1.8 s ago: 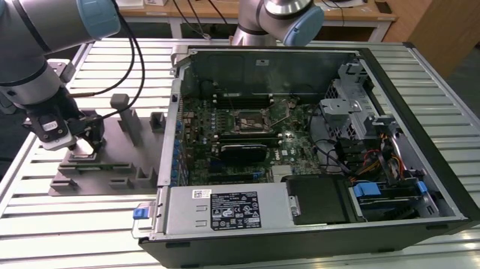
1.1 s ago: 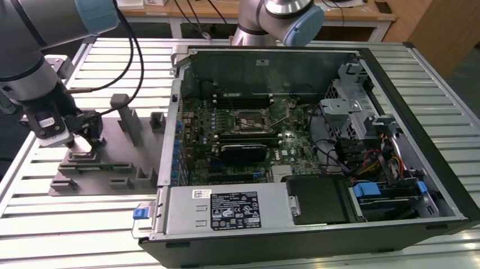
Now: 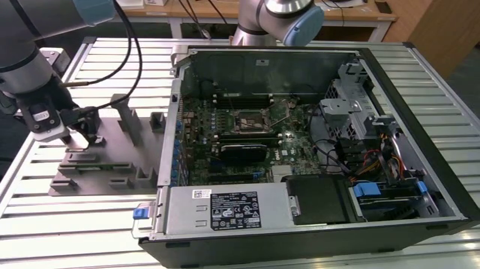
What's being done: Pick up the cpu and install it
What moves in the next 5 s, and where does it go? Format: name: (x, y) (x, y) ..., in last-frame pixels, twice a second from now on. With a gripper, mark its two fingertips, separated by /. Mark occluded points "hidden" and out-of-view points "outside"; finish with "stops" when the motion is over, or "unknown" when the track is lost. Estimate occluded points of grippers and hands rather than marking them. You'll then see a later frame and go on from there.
silver square CPU: (77, 140) (75, 138) (73, 136) (71, 133) (68, 129) (64, 124) (61, 120) (57, 115) (53, 110) (49, 105) (45, 100)
gripper: (94, 144)/(73, 144) (92, 141)/(71, 141) (90, 139)/(69, 138) (89, 136)/(67, 136) (86, 132)/(63, 132) (83, 128)/(60, 127) (80, 123)/(56, 123) (76, 118)/(52, 118) (73, 113)/(49, 113) (71, 109)/(45, 109) (69, 106)/(43, 105)

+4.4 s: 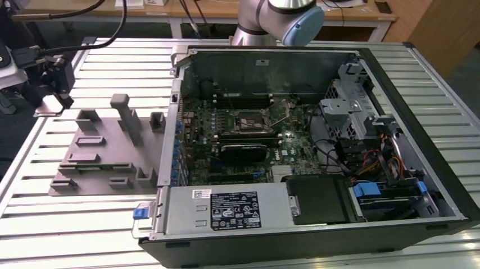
silver square CPU: (49, 106) (46, 101) (42, 97) (38, 92) (35, 87) (32, 83) (29, 81) (27, 78) (31, 78) (37, 78) (45, 78)
gripper: (71, 110)/(46, 109) (69, 107)/(43, 106) (66, 102)/(40, 102) (63, 97)/(36, 97) (59, 92)/(32, 92) (56, 87)/(28, 86) (53, 83)/(25, 82) (53, 83)/(25, 82) (56, 83)/(28, 82) (62, 82)/(34, 82) (69, 82)/(41, 82)

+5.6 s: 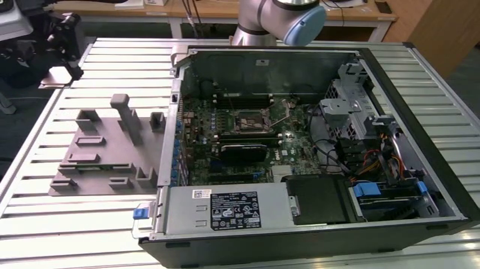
silver square CPU: (57, 77) (70, 77) (84, 77) (97, 76) (111, 76) (126, 77) (140, 77) (154, 77) (168, 77) (181, 78) (195, 79)
gripper: (80, 82)/(52, 82) (90, 82)/(62, 82) (102, 82)/(75, 82) (116, 82)/(89, 82) (130, 82)/(103, 82) (144, 82)/(117, 82) (158, 82)/(131, 82) (171, 83)/(145, 82) (185, 83)/(159, 82) (198, 83)/(172, 82) (211, 84)/(185, 83)

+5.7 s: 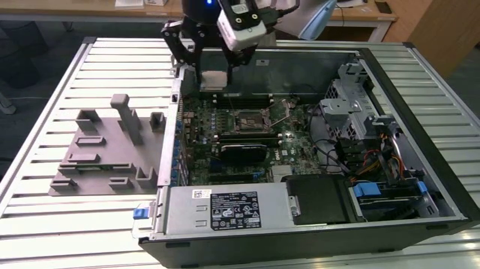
silver square CPU: (214, 80) (220, 84) (226, 89) (232, 93) (238, 98) (241, 99) (244, 101) (247, 103) stops
gripper: (228, 86)/(202, 85) (236, 90)/(211, 89) (242, 94)/(218, 94) (247, 99)/(223, 99) (249, 103)/(226, 102) (250, 105)/(228, 105) (257, 108)/(235, 108) (259, 109)/(237, 109) (260, 108)/(238, 108) (259, 105)/(238, 105) (259, 104)/(238, 103)

